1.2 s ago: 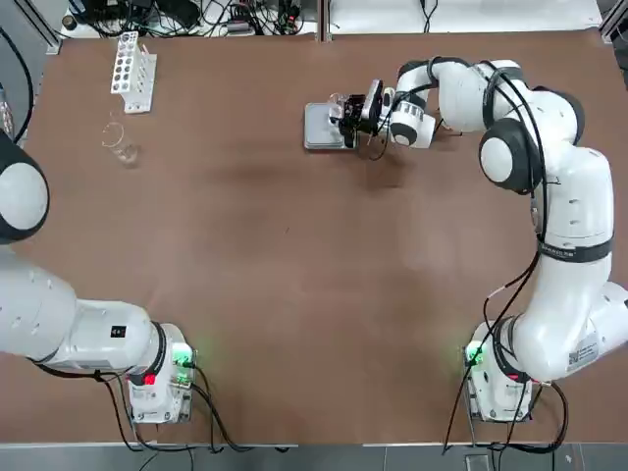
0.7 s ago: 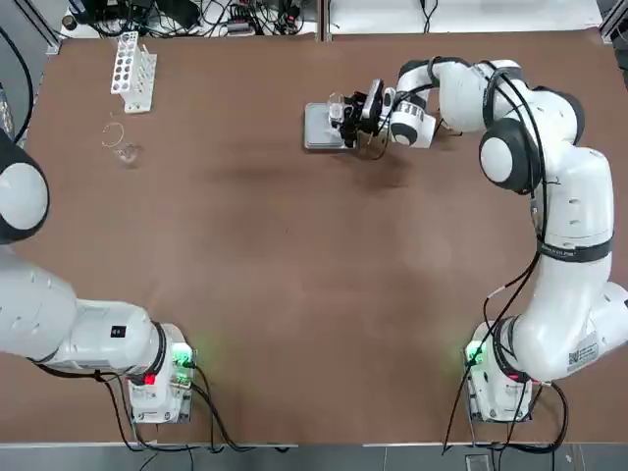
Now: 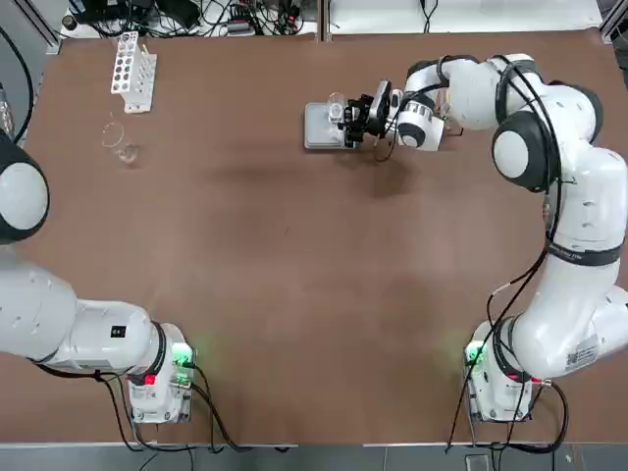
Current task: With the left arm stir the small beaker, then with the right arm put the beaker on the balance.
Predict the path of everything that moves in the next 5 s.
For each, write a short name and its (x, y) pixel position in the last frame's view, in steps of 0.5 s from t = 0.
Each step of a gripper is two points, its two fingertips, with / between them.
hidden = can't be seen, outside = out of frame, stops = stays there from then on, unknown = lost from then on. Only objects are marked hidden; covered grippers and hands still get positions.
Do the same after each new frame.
right gripper: (339, 126)/(342, 101) (348, 132)/(352, 106) (350, 120)/(356, 91) (353, 101)/(365, 77) (364, 79)/(380, 64) (374, 56)/(394, 51) (414, 46)/(440, 47) (470, 39)/(504, 41) (514, 24)/(552, 23) (538, 9)/(578, 6) (548, 7)/(590, 3)

